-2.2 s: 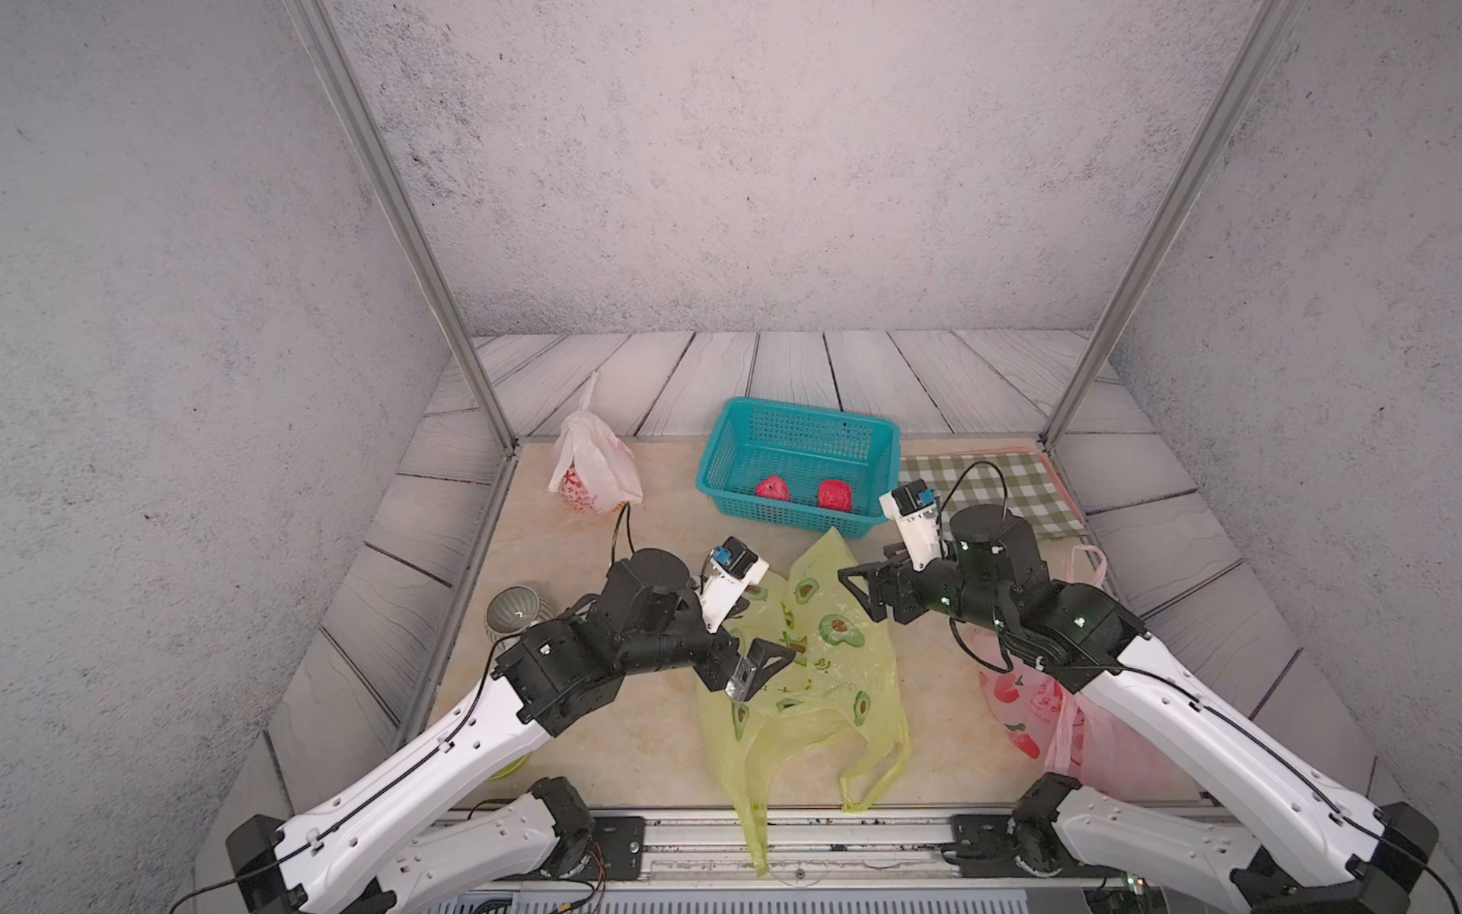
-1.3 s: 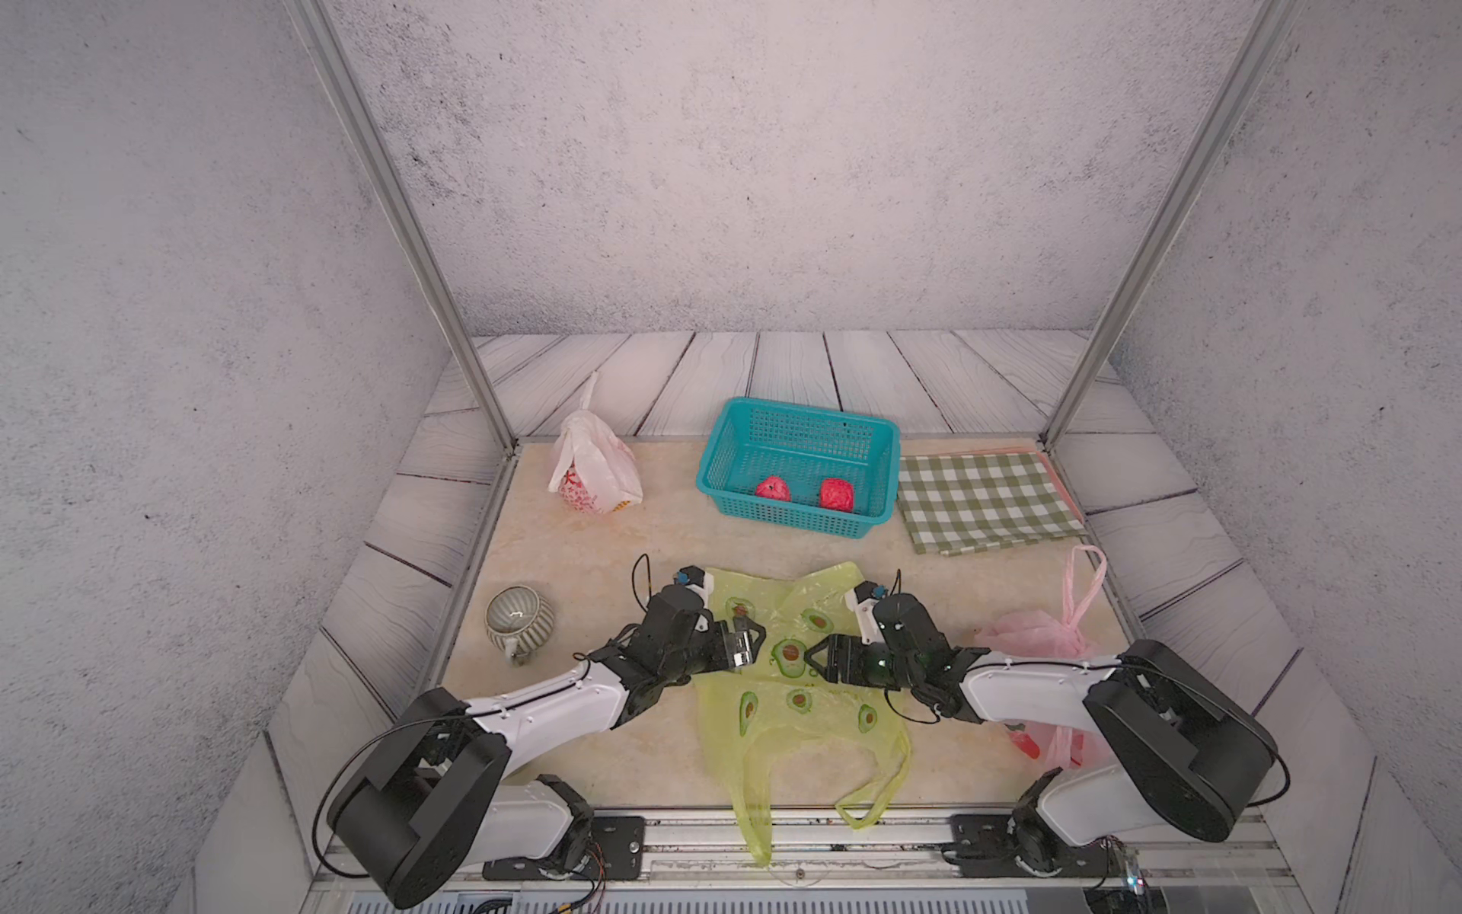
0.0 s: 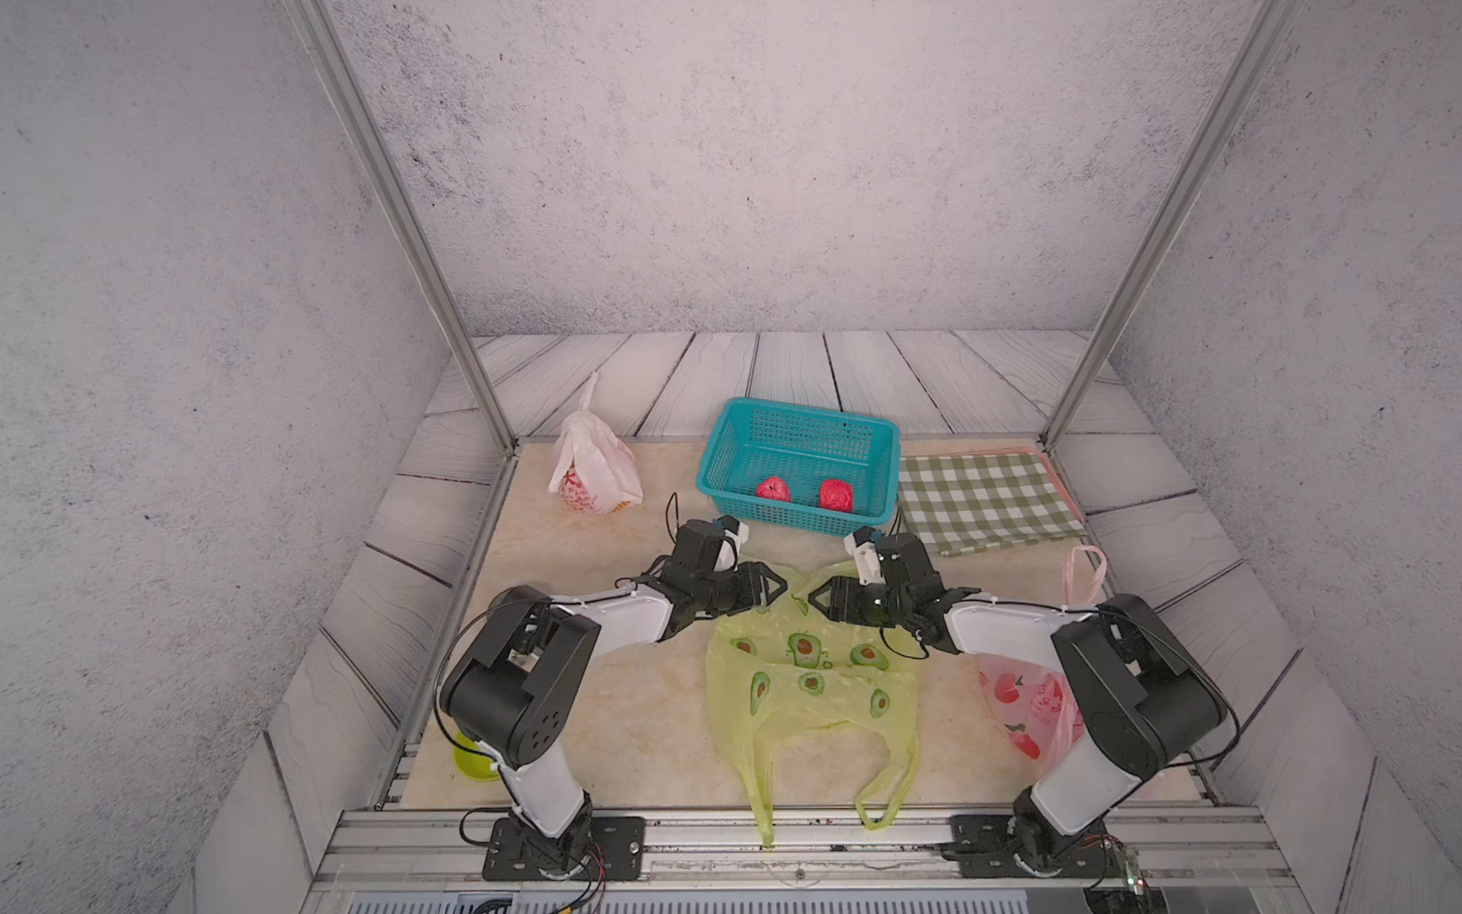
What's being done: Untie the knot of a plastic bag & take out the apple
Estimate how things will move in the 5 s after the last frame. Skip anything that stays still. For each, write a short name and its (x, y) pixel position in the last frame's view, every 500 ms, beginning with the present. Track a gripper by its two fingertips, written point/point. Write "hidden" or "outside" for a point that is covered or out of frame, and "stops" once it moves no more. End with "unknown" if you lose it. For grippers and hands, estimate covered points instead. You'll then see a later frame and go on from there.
green avocado-print plastic bag: (811, 674) (818, 670) (818, 670) (819, 666) (820, 663) (820, 663) (781, 638) (702, 596) (650, 601) (641, 607) (640, 608)
robot's left gripper: (765, 590)/(785, 584) (735, 602)/(756, 593) (769, 591)/(793, 588) (756, 689)/(780, 682) (727, 638)/(764, 634) (696, 675)/(735, 665) (718, 645)/(746, 636) (639, 572)/(640, 572) (556, 586)/(613, 569) (584, 474)/(647, 467) (573, 453)/(625, 443)
robot's right gripper: (810, 598)/(833, 602) (831, 593)/(852, 601) (820, 603)/(836, 604) (818, 690)/(838, 696) (835, 618)/(875, 615) (880, 642)/(936, 646) (802, 651)/(844, 654) (758, 599)/(799, 598) (805, 613)/(851, 604) (813, 617)/(860, 606) (808, 633)/(854, 621)

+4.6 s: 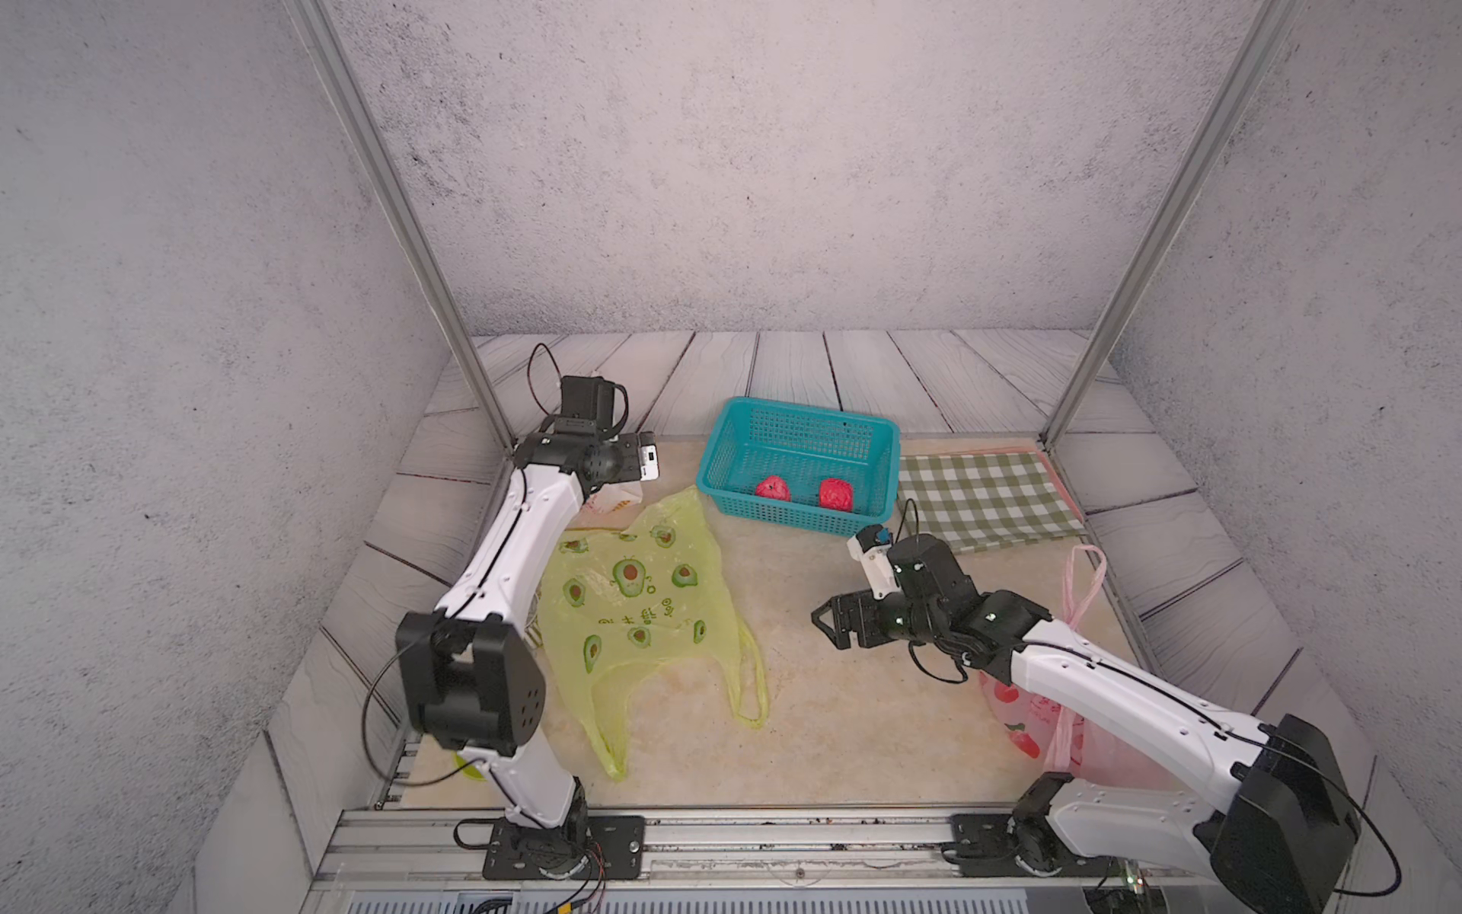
green avocado-print plastic bag: (640, 608) (640, 608) (640, 608) (640, 608) (640, 608) (640, 608) (640, 608) (632, 564) (626, 540) (621, 523) (621, 523)
white plastic bag with red print: (594, 464) (594, 466) (594, 471) (683, 375) (809, 568) (846, 670) (854, 699) stops
robot's left gripper: (587, 465)/(647, 457) (575, 442)/(624, 433) (586, 446)/(587, 446) (658, 365)/(660, 365) (796, 535)/(797, 536) (719, 552)/(772, 562) (622, 605)/(681, 593) (602, 564)/(649, 545) (607, 507)/(649, 488) (645, 480)/(690, 459) (667, 512)/(707, 491)
robot's right gripper: (813, 619)/(860, 608) (806, 637)/(851, 624) (804, 640)/(848, 629) (861, 593)/(915, 581) (944, 580)/(1008, 578) (938, 595)/(1001, 591) (914, 603)/(975, 596) (896, 599)/(955, 589) (879, 596)/(938, 584) (850, 654)/(897, 629) (820, 651)/(872, 633)

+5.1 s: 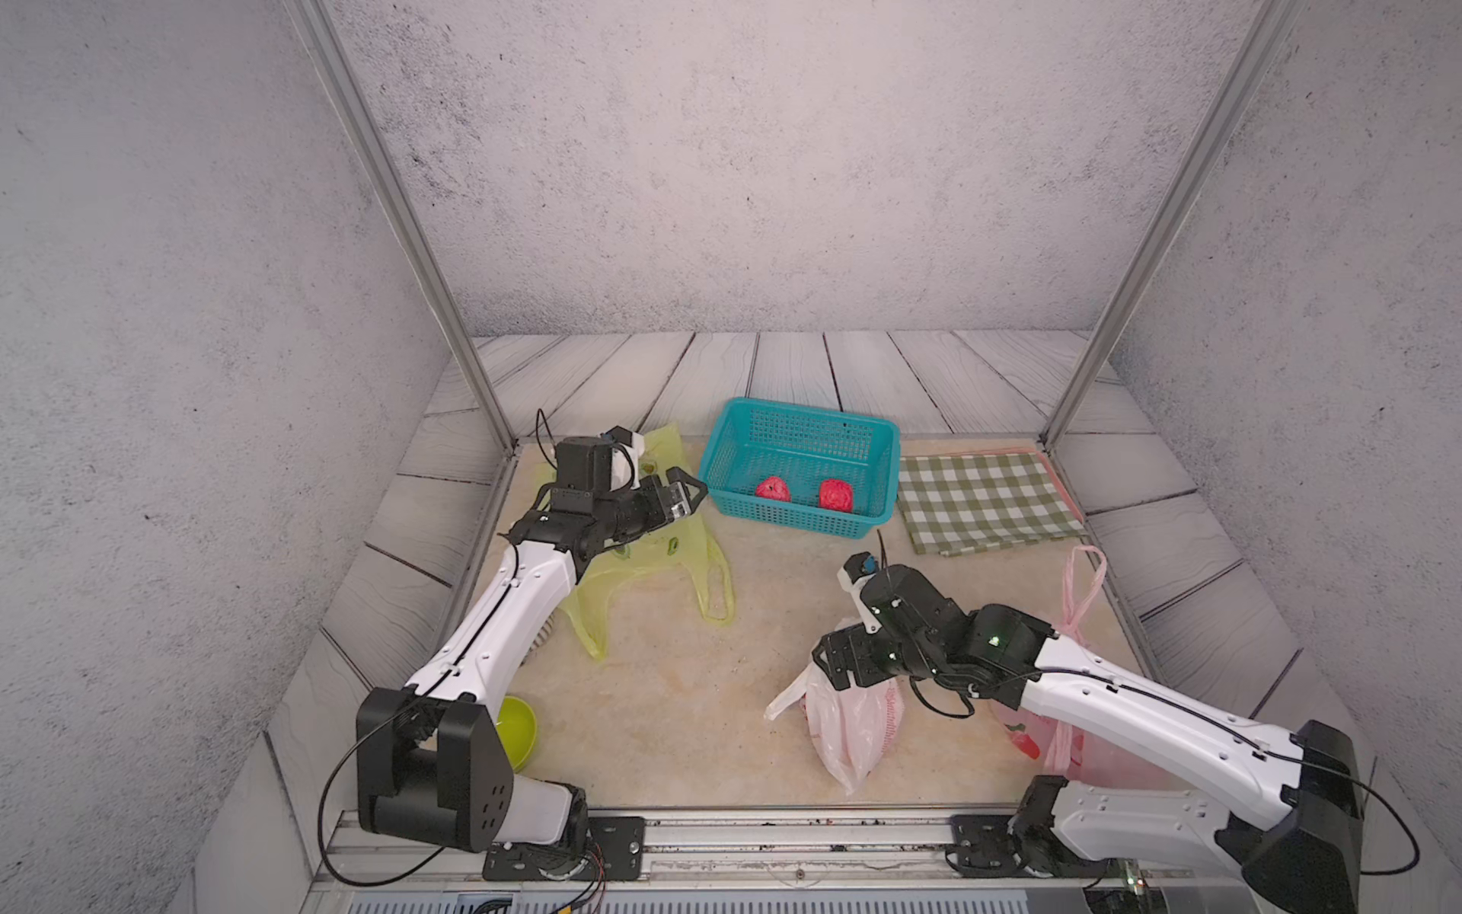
white plastic bag with red print: (852, 699) (862, 663) (858, 674) (847, 696) (842, 699) (834, 684) (809, 654) (787, 633) stops
robot's left gripper: (665, 508)/(706, 488) (669, 504)/(709, 488) (720, 520)/(748, 511) (781, 637)/(813, 626) (798, 676)/(824, 661) (805, 650)/(806, 650) (720, 610)/(721, 609) (693, 620)/(715, 599) (703, 583)/(741, 623) (723, 573)/(750, 636) (754, 575)/(764, 631)
robot's right gripper: (816, 654)/(869, 636) (874, 630)/(875, 629) (856, 661)/(856, 660) (853, 695)/(853, 694) (850, 693)/(850, 692) (856, 687)/(856, 685) (889, 636)/(890, 634) (884, 625)/(909, 600) (840, 640)/(870, 630) (819, 646)/(841, 664) (807, 625)/(824, 645)

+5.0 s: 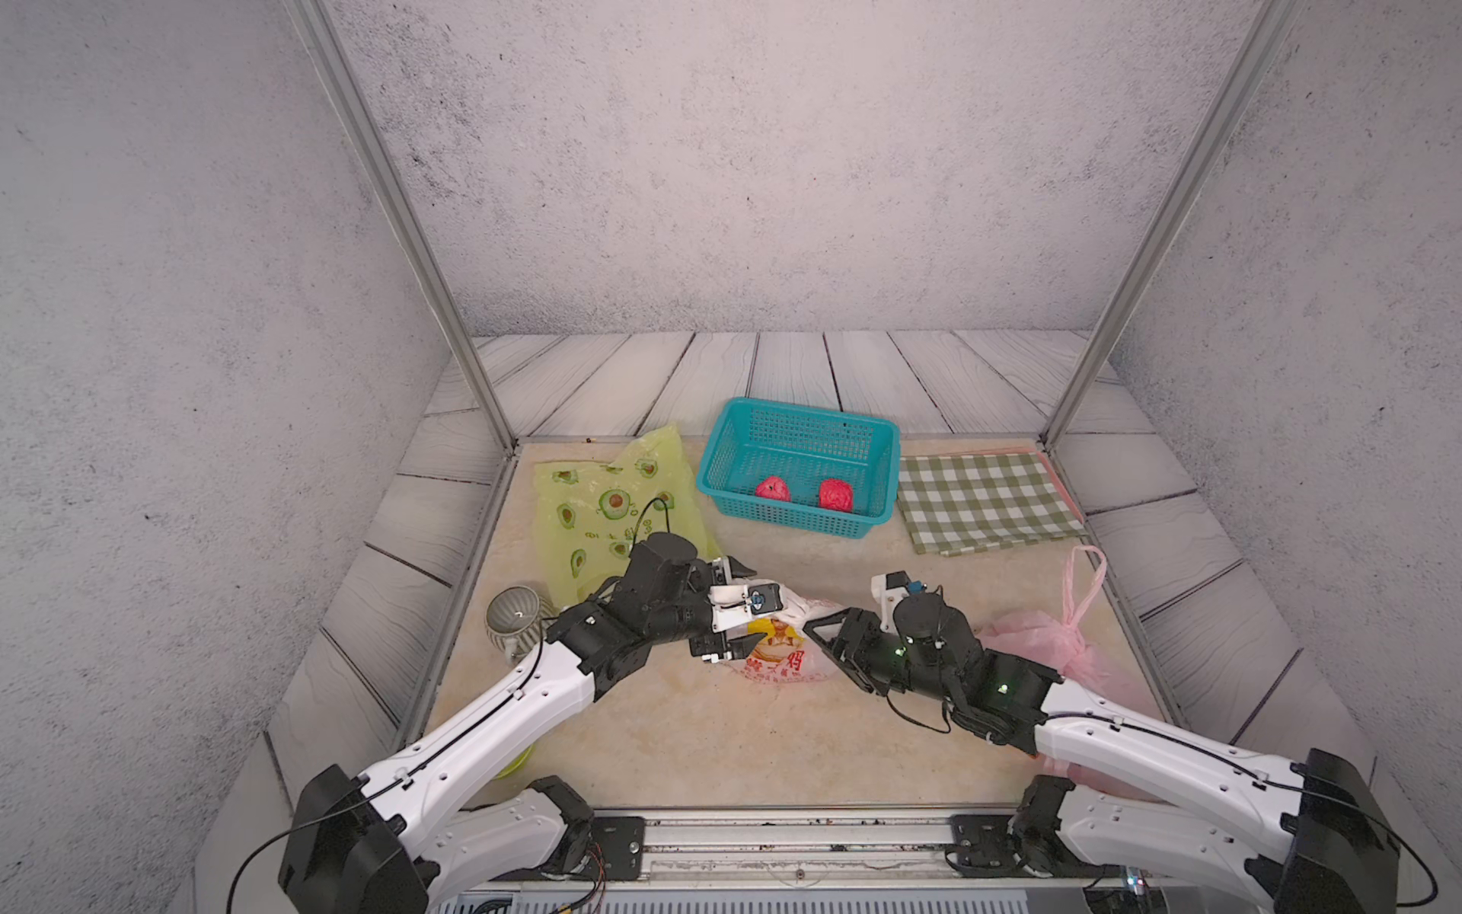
white plastic bag with red print: (783, 633) (770, 631) (756, 626) (756, 626) (758, 623) (758, 622) (758, 619) (795, 587) (786, 539) (788, 608) (797, 619)
robot's left gripper: (754, 575)/(764, 631) (750, 587)/(750, 588) (735, 585)/(736, 586) (741, 591)/(741, 593) (735, 588)/(736, 589) (729, 587)/(730, 588) (734, 590)/(734, 591) (686, 556)/(687, 557) (695, 487)/(696, 488) (743, 608)/(744, 610) (731, 537)/(773, 610)
robot's right gripper: (807, 625)/(824, 645) (852, 609)/(853, 610) (839, 599)/(854, 621) (805, 584)/(815, 604) (852, 569)/(852, 570) (829, 568)/(844, 600) (781, 572)/(788, 588) (882, 540)/(882, 541) (868, 494)/(868, 495) (865, 637)/(868, 647) (900, 619)/(914, 625)

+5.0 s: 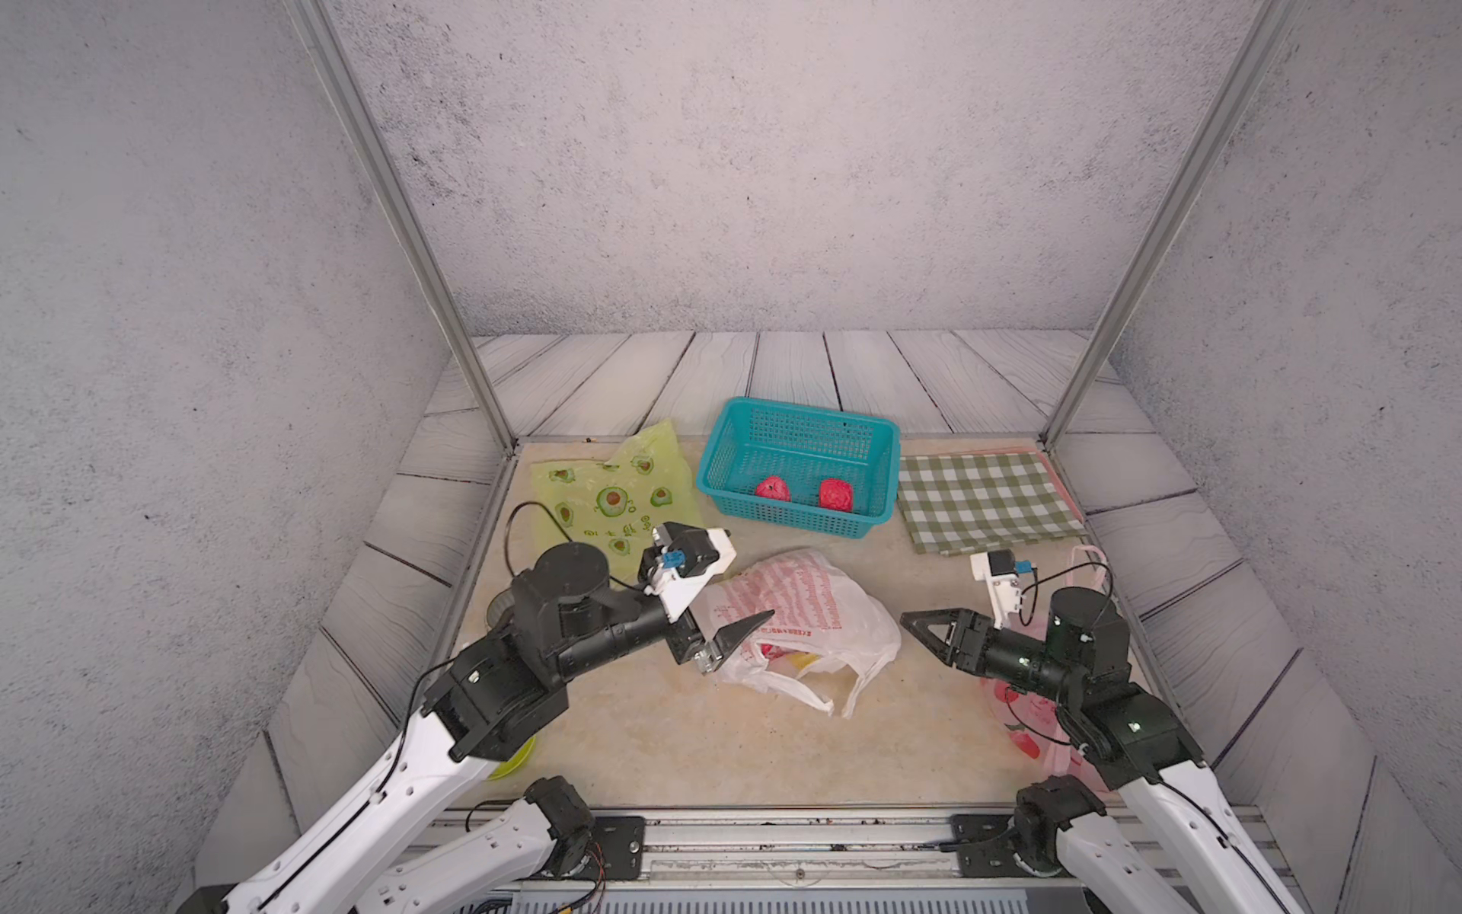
white plastic bag with red print: (797, 619) (800, 632) (800, 638) (790, 628) (782, 633) (784, 662) (776, 696) (768, 701) (768, 695) (779, 654) (790, 633)
robot's left gripper: (731, 537)/(773, 610) (814, 601)/(826, 672) (789, 593)/(794, 640) (799, 583)/(799, 584) (791, 559)/(792, 560) (828, 606)/(829, 607) (799, 675)/(823, 719) (701, 584)/(749, 612) (731, 602)/(736, 604) (738, 577)/(739, 578) (728, 576)/(737, 580)
robot's right gripper: (900, 619)/(914, 625) (912, 666)/(931, 669) (909, 671)/(928, 675) (911, 675)/(926, 676) (906, 677)/(919, 676) (871, 689)/(878, 676) (859, 637)/(893, 633) (840, 651)/(872, 651) (844, 636)/(866, 641) (852, 579)/(853, 579) (848, 541)/(855, 542)

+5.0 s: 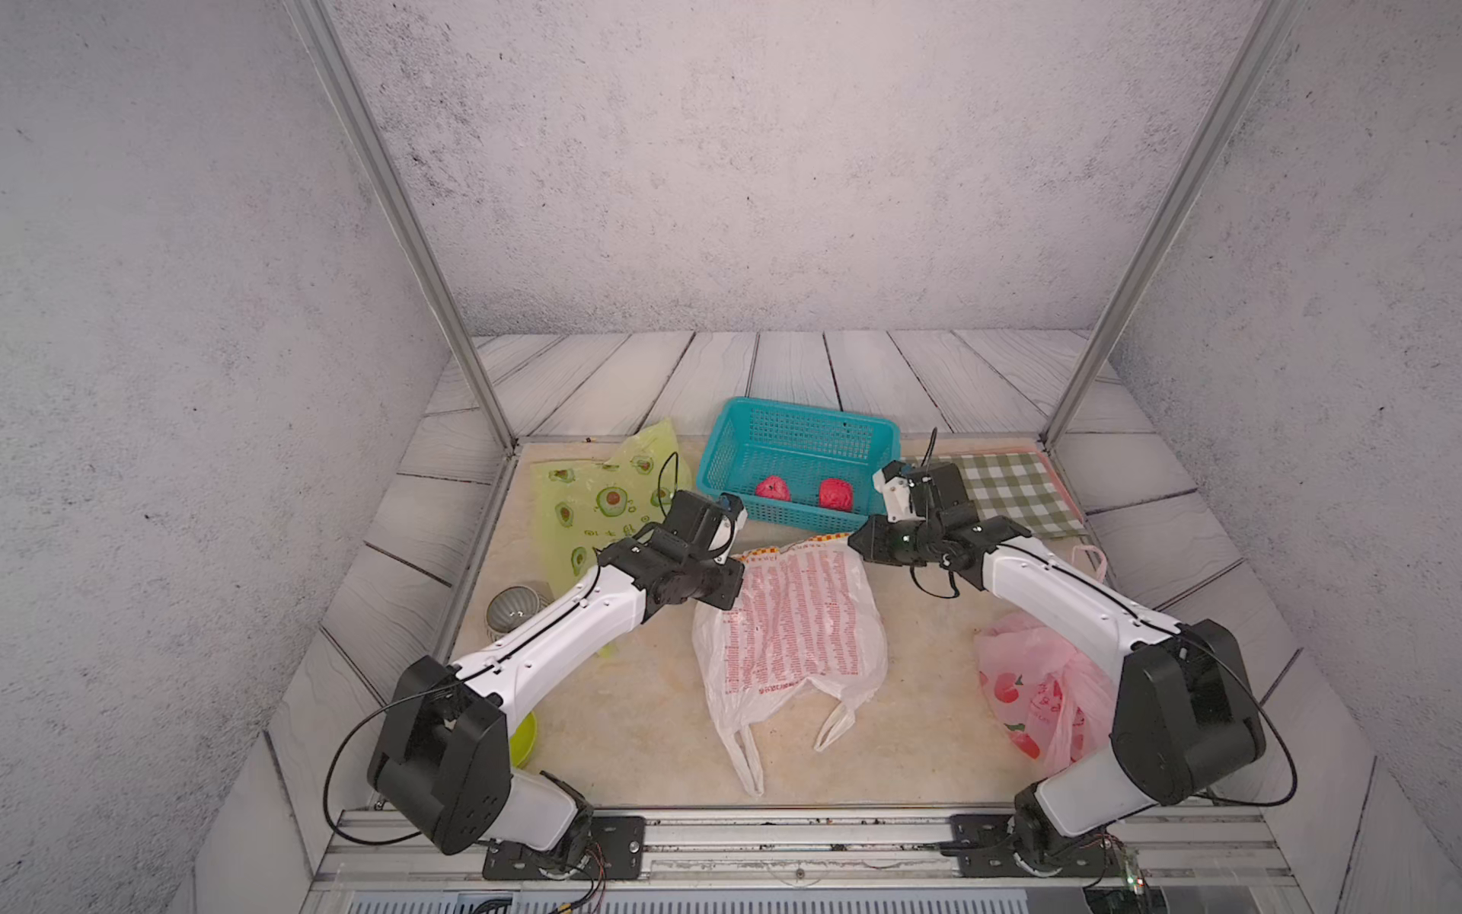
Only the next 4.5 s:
robot's left gripper: (728, 576)/(737, 580) (720, 557)/(766, 604) (790, 628)/(791, 696) (800, 648)/(801, 720) (782, 636)/(784, 672) (809, 643)/(809, 645) (813, 643)/(814, 644) (823, 632)/(824, 633) (814, 618)/(815, 619) (809, 613)/(810, 614)
robot's right gripper: (848, 541)/(855, 542) (867, 558)/(892, 556) (892, 671)/(914, 663) (895, 677)/(919, 671) (897, 681)/(920, 676) (879, 707)/(890, 696) (806, 736)/(807, 735) (801, 661)/(801, 661) (804, 663)/(805, 663) (886, 646)/(886, 646)

